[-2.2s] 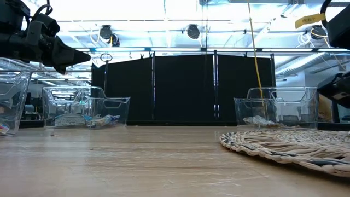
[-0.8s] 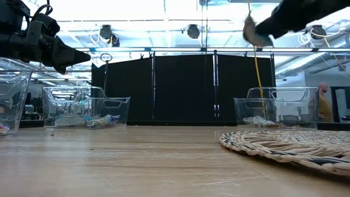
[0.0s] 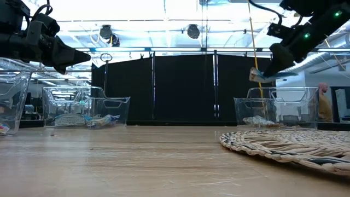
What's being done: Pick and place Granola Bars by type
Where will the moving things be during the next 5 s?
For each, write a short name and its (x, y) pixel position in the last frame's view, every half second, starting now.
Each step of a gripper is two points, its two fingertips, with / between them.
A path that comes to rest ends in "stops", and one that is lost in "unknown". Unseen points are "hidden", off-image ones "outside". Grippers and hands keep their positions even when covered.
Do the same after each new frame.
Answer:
blue granola bar: (270, 76) (273, 82) (275, 83) (276, 83) (277, 93) (279, 107) (281, 122) stops
robot's right gripper: (265, 76)/(265, 76) (267, 83)/(267, 83) (270, 85)/(270, 85) (270, 85)/(270, 85) (270, 85)/(270, 85) (269, 85)/(270, 85) (260, 77)/(261, 78) (294, 15)/(284, 21) outside outside outside

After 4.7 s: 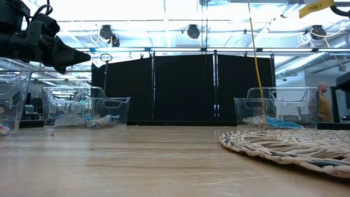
blue granola bar: hidden hidden hidden hidden hidden hidden (266, 34) (250, 30) (242, 37) (257, 77) (266, 94)
robot's right gripper: outside outside outside outside outside (330, 67)/(330, 67) (264, 53)/(264, 53) (244, 43)/(244, 43) (243, 41)/(243, 41) (262, 82)/(262, 82) (272, 97)/(272, 97)

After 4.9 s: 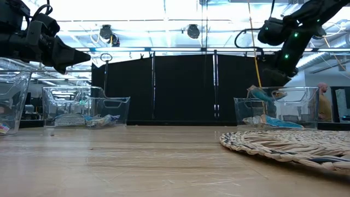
blue granola bar: (266, 94) (268, 95) (269, 96) (268, 96) (268, 98) (262, 112) (261, 115) stops
round woven placemat: (301, 147) (301, 147) (301, 147) (301, 147) (301, 147) (301, 147) (301, 147) (301, 147) (301, 147) (300, 147) (293, 145)
robot's right gripper: (270, 95)/(270, 95) (273, 97)/(273, 97) (272, 97)/(273, 97) (272, 97)/(273, 97) (272, 97)/(272, 96) (270, 96)/(272, 95) (252, 87)/(252, 89) (295, 1)/(291, 4) outside outside outside

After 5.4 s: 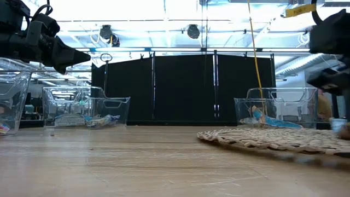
orange-brown granola bar: (343, 130) (340, 130) (340, 131) (331, 130) (326, 127) (320, 114) (308, 79) (293, 38) (288, 51) (284, 61) (269, 57)
robot's right gripper: (347, 139)/(347, 139) (322, 120)/(320, 120) outside/(330, 130) (337, 133)/(311, 126) (333, 142)/(321, 138) (322, 140)/(321, 140) (294, 70)/(293, 70) (285, 18)/(284, 18) (281, 42)/(281, 42) (279, 52)/(279, 52) (267, 48)/(267, 48)

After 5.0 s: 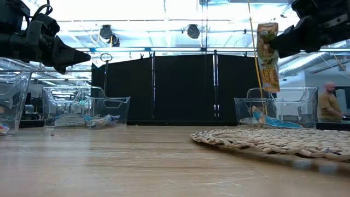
orange-brown granola bar: (269, 57) (255, 57) (253, 58) (255, 58) (256, 60) (262, 60) (268, 72) (273, 96) (271, 98) (269, 100) (270, 109)
robot's right gripper: (267, 48)/(267, 48) (256, 48)/(256, 49) (255, 50)/(255, 50) (258, 50)/(258, 50) (259, 52)/(259, 52) (260, 33)/(260, 33) (261, 67)/(261, 67) (265, 93)/(265, 93) stops

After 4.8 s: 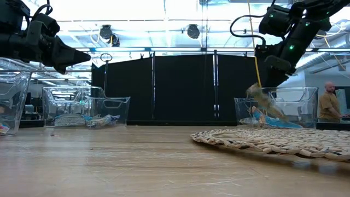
orange-brown granola bar: (266, 103) (277, 119) stops
robot's right gripper: (263, 94)/(264, 94) (260, 93)/(262, 93) (255, 63)/(255, 64) (262, 59)/(261, 61) (265, 59)/(264, 61) (292, 44)/(287, 47) (278, 58)/(275, 60) (278, 64)/(276, 65) (282, 57)/(280, 58) stops

